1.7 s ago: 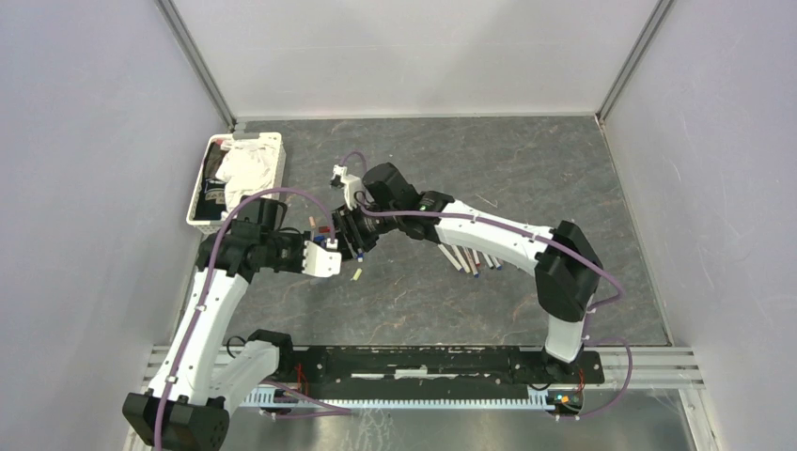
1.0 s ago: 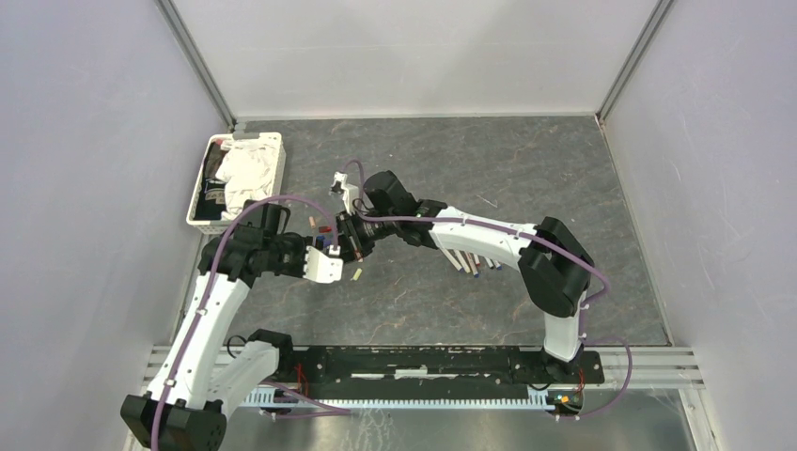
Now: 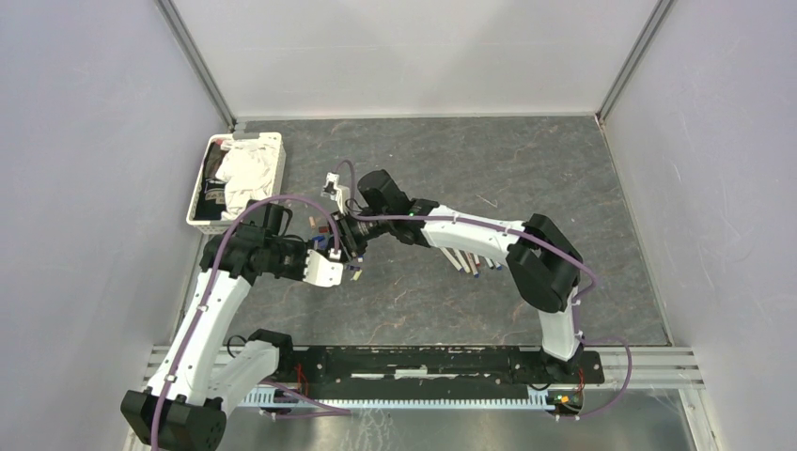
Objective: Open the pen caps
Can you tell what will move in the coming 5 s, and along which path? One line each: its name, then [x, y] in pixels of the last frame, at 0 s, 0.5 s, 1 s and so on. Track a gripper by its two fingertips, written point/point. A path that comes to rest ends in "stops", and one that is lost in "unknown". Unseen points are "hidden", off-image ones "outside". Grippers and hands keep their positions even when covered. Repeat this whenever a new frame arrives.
purple pen: [349, 259] [373, 271] [411, 282] hidden hidden hidden hidden hidden hidden hidden hidden
robot's left gripper: [312, 260]/[312, 260] [317, 257]/[317, 258] [301, 246]/[301, 247] [321, 257]/[321, 258] [326, 264]/[327, 269] [325, 223]/[335, 245] [311, 201]/[330, 227] [276, 188]/[302, 207] stops
robot's right gripper: [320, 269]/[324, 266] [332, 266]/[332, 266] [404, 287]/[404, 287] [433, 245]/[433, 245] [473, 238]/[473, 238] [476, 239]/[479, 239] [470, 234]/[481, 232] [375, 207]/[386, 201] [359, 232]/[366, 228] [358, 233]/[365, 229] [364, 230]/[369, 227]

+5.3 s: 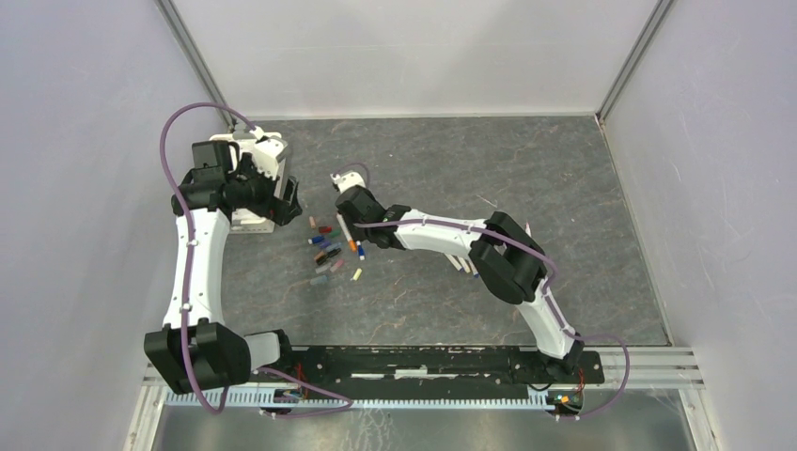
white marker with blue tip: [360, 243] [357, 234] [355, 224] [349, 215] [334, 207] [332, 210] [331, 212] hidden hidden hidden [400, 269]
blue marker cap: [361, 253] [360, 246] [358, 239] [354, 232] [336, 225] [330, 224] [324, 223] hidden hidden hidden hidden
robot's left gripper: [272, 193]/[300, 209] [272, 193]/[300, 209] [296, 216]/[317, 230] [317, 223]/[333, 240] [335, 227]/[344, 241] [344, 228]/[344, 228] [321, 235]/[321, 235] [307, 258]/[307, 259] [305, 256]/[305, 256] [307, 252]/[307, 252] [296, 237]/[296, 238]
robot's right gripper: [355, 227]/[360, 224] [358, 236]/[362, 234] [390, 230]/[390, 230] [345, 211]/[345, 211] [334, 200]/[334, 200] [340, 197]/[340, 197] [343, 183]/[355, 181] [328, 230]/[337, 226] [318, 268]/[324, 265] [328, 269]/[328, 269] [382, 275]/[382, 275]

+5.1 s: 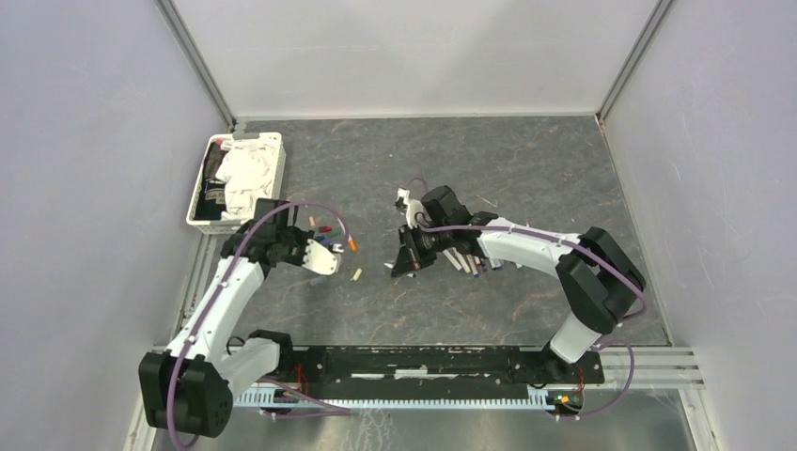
white marker with blue tip: [400, 269] [455, 257] [476, 252] [480, 252] [480, 252] [481, 252] hidden hidden [481, 252] stops
white marker with orange cap: [346, 233] [346, 233] hidden hidden [346, 233] [346, 233] [346, 233] [352, 231] [374, 219] [358, 207] [356, 211]
robot's left gripper: [295, 238]/[295, 238] [329, 247]/[329, 247] [336, 254]/[336, 257] [336, 236]/[339, 252] [305, 174]/[324, 203] [269, 171]/[296, 192] [279, 195]/[305, 214] [281, 199]/[306, 219] [292, 212]/[315, 230] [333, 216]/[349, 238] [342, 206]/[357, 223]
robot's right gripper: [393, 275]/[393, 275] [444, 252]/[444, 252] [469, 244]/[469, 244] [467, 244]/[474, 242] [442, 211]/[452, 208] [343, 215]/[352, 209] [346, 228]/[353, 223] [349, 230]/[354, 226] [377, 214]/[377, 214] [353, 188]/[353, 188] [350, 196]/[350, 196]

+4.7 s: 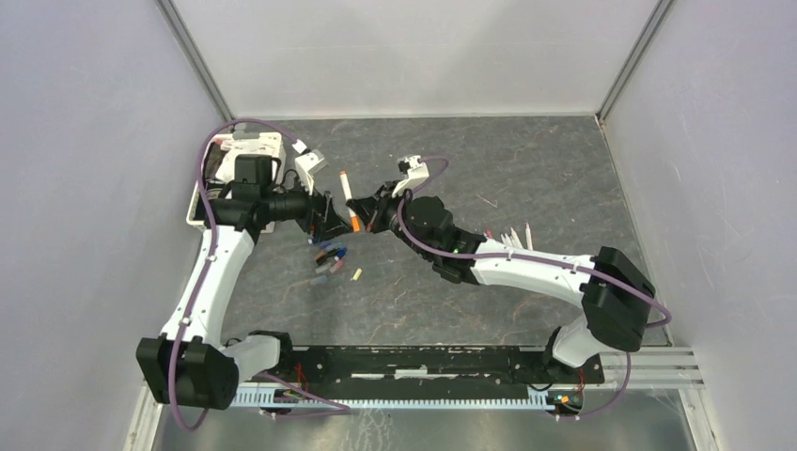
white marker with orange cap: [350, 202] [369, 226] [391, 250] [391, 250] [391, 250] [382, 254] [365, 251] [362, 252] [364, 265] [355, 296] [335, 321]
small yellow cap: [356, 274] [356, 274] [356, 274] [356, 274] [356, 274] [356, 274] [356, 274] [356, 274] [356, 274] [359, 255] [365, 220]
robot's left gripper: [336, 209]/[353, 227] [346, 210]/[359, 228] [337, 220]/[351, 239] [318, 218]/[334, 237] [317, 224]/[332, 245] [321, 233]/[335, 255] [336, 244]/[343, 272] [341, 250]/[343, 282] [340, 246]/[337, 278] [337, 234]/[331, 268] [291, 220]/[300, 245]
robot's right gripper: [351, 199]/[351, 199] [352, 193]/[352, 193] [369, 202]/[373, 201] [388, 260]/[399, 249] [392, 256]/[397, 250] [388, 258]/[388, 258] [366, 253]/[366, 253] [363, 252]/[363, 252] [369, 256]/[369, 256] [380, 265]/[380, 265] [382, 304]/[391, 291]

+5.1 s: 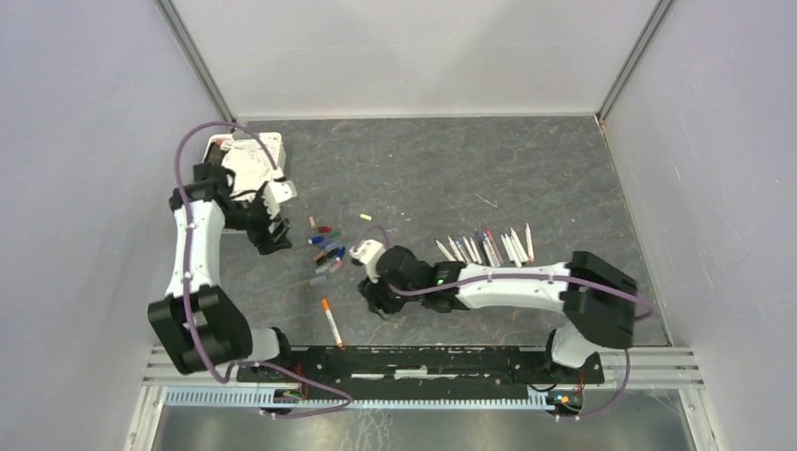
white marker with orange cap: [333, 323] hidden hidden [358, 303] [368, 286] [365, 308] [367, 336] [369, 351] [369, 351] [374, 333] [379, 314]
robot's left gripper: [283, 220]/[293, 244] [268, 220]/[279, 243] [269, 221]/[280, 244] [308, 263]/[308, 294] [330, 261]/[321, 293] [340, 261]/[330, 282] [335, 271]/[330, 286] [314, 251]/[315, 269] [315, 258]/[317, 277] stops
robot's right gripper: [371, 307]/[381, 293] [310, 324]/[319, 306] [333, 317]/[338, 308] [386, 292]/[386, 292] [373, 282]/[373, 282] [368, 285]/[368, 285] [377, 290]/[380, 285] [399, 341]/[400, 325] [375, 356]/[373, 338] [375, 349]/[374, 345] [384, 314]/[384, 314]

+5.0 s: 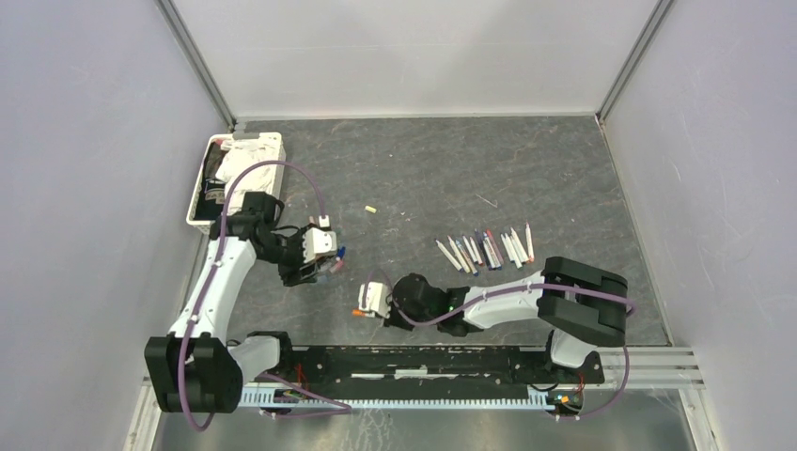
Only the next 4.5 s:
white marker with orange cap: [379, 315] [381, 308] [382, 295] [375, 294] stops
robot's left gripper: [315, 257]/[316, 280] [316, 268]/[316, 292] [326, 269]/[324, 296] [348, 274]/[339, 298] [355, 277]/[355, 279] [349, 273]/[346, 283] [342, 278]/[339, 293] [351, 283]/[345, 300] [358, 282]/[356, 287] [359, 280]/[358, 283]
robot's right gripper: [384, 315]/[384, 315] [384, 307]/[385, 302] [387, 294]/[387, 294] [375, 290]/[375, 290] [372, 290]/[372, 290] [374, 303]/[382, 290] [378, 295]/[379, 295] [381, 292]/[381, 292] [374, 299]/[374, 299] [366, 302]/[369, 296]

